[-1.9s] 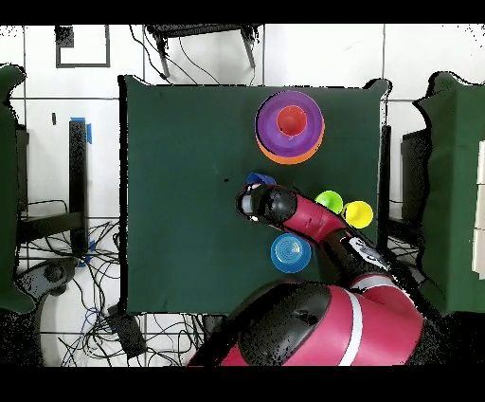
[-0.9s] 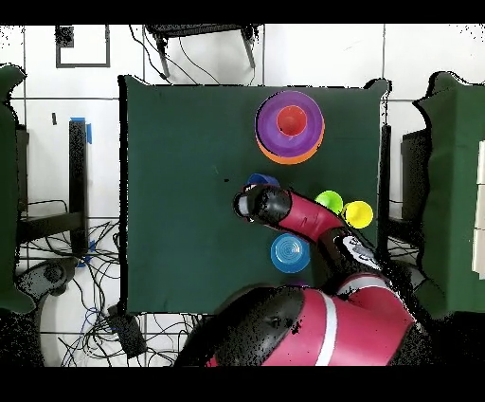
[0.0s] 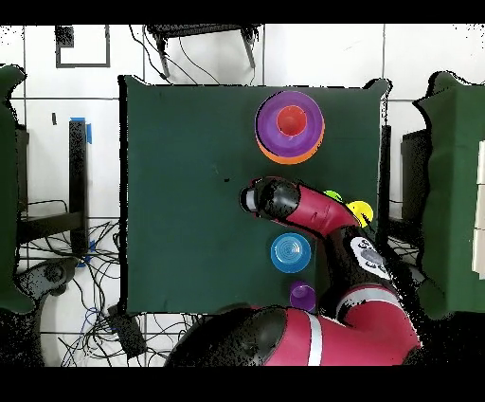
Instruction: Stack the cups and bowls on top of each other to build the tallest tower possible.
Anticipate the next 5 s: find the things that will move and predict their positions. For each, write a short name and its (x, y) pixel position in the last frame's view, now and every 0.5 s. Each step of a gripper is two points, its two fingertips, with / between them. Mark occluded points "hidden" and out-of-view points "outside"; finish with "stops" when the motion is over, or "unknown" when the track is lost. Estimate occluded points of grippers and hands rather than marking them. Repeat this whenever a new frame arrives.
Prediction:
dark blue cup: (269, 196) (272, 196) (273, 195) (272, 194) (272, 196) (273, 196) (277, 195) (281, 192) stops
gripper: (261, 191)/(262, 204) (264, 188)/(265, 202) (268, 185)/(269, 199) (274, 177)/(275, 192) (278, 179)/(279, 194) (280, 181)/(281, 196) (286, 179)/(288, 194) (294, 167)/(296, 181) (290, 167)/(292, 181) (296, 169)/(297, 183) (306, 173)/(307, 187)

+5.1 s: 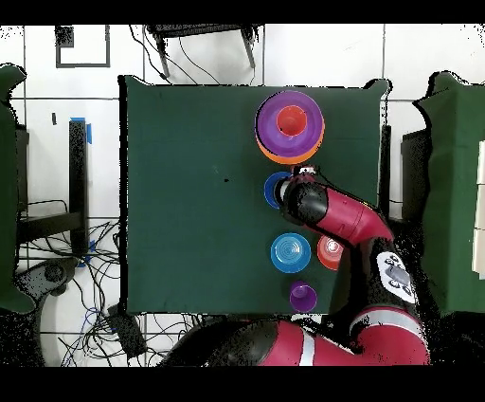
dark blue cup: (283, 190) (283, 190) (283, 190) (283, 190) (283, 190) (281, 190) (267, 190) (273, 173) (276, 171) (283, 177) (286, 174)
gripper: (307, 172)/(307, 187) (301, 174)/(301, 188) (286, 183)/(287, 197) (282, 186)/(282, 200) (278, 187)/(279, 201) (271, 194)/(271, 208) (268, 200)/(269, 207) (273, 187)/(273, 187) (275, 180)/(277, 191) (277, 193)/(278, 205) (279, 200)/(280, 214)

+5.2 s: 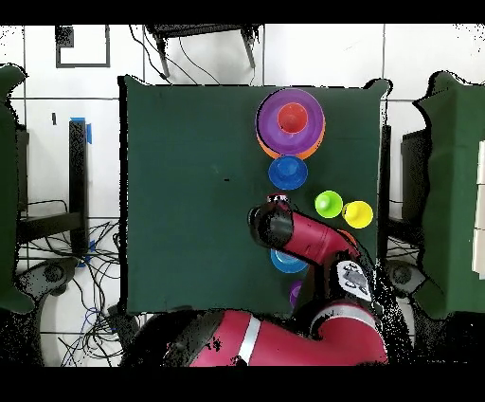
light blue bowl: (290, 253) (290, 253) (290, 253) (290, 253) (290, 253) (290, 253) (290, 253) (290, 253) (289, 256) (283, 266) (280, 273)
gripper: (283, 201)/(284, 215) (291, 195)/(292, 210) (307, 185)/(307, 201) (335, 189)/(333, 205) (328, 197)/(325, 212) (307, 200)/(306, 215) (293, 208)/(292, 222) (288, 225)/(288, 239) (281, 235)/(282, 249) (274, 242)/(274, 255) (276, 252)/(276, 254)

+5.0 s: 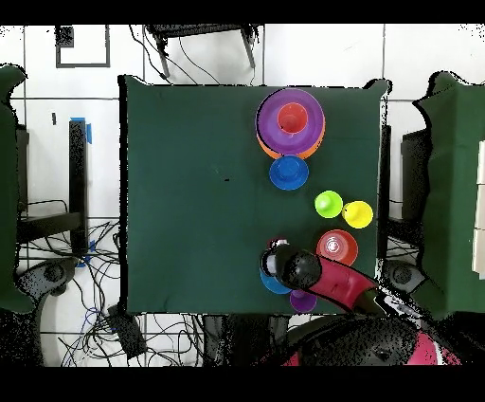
light blue bowl: (280, 273) (279, 272) (276, 265) (277, 259) (280, 243) (285, 224) (288, 209) (288, 201) (287, 199) (287, 199) (290, 192)
gripper: (276, 252)/(276, 254) (275, 252)/(275, 252) (275, 245)/(275, 245) (277, 236)/(277, 236) (282, 219)/(282, 219) (287, 200)/(287, 200) (291, 184)/(291, 184) (291, 177)/(291, 177) (288, 177)/(288, 177) (289, 176)/(289, 176) (293, 168)/(293, 168)

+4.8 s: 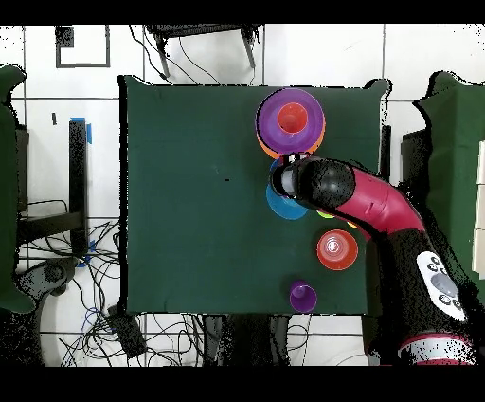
light blue bowl: (288, 197) (292, 185) (296, 174) (302, 162) (308, 153) (313, 144) (314, 136) (313, 135) (310, 136) (313, 130) (317, 124)
gripper: (291, 173)/(291, 173) (295, 162)/(295, 162) (301, 148)/(301, 148) (307, 136)/(307, 136) (313, 127)/(313, 127) (319, 117)/(319, 117) (321, 108)/(321, 108) (318, 109)/(318, 109) (314, 111)/(314, 111) (317, 104)/(317, 104) (323, 97)/(323, 97)

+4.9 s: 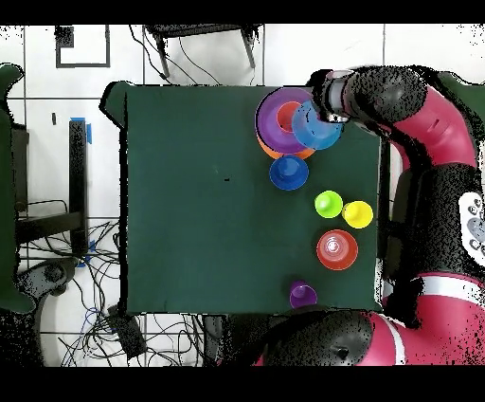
light blue bowl: (317, 124) (316, 124) (310, 124) (314, 116) (307, 114) (293, 120) (289, 123) (292, 123) (293, 129) (293, 130) (297, 128)
gripper: (322, 98)/(322, 98) (320, 97)/(320, 97) (314, 98)/(314, 98) (318, 89)/(318, 89) (312, 86)/(312, 86) (292, 95)/(292, 95) (289, 97)/(289, 97) (293, 99)/(293, 99) (291, 107)/(291, 107) (291, 110)/(291, 110) (296, 106)/(296, 106)

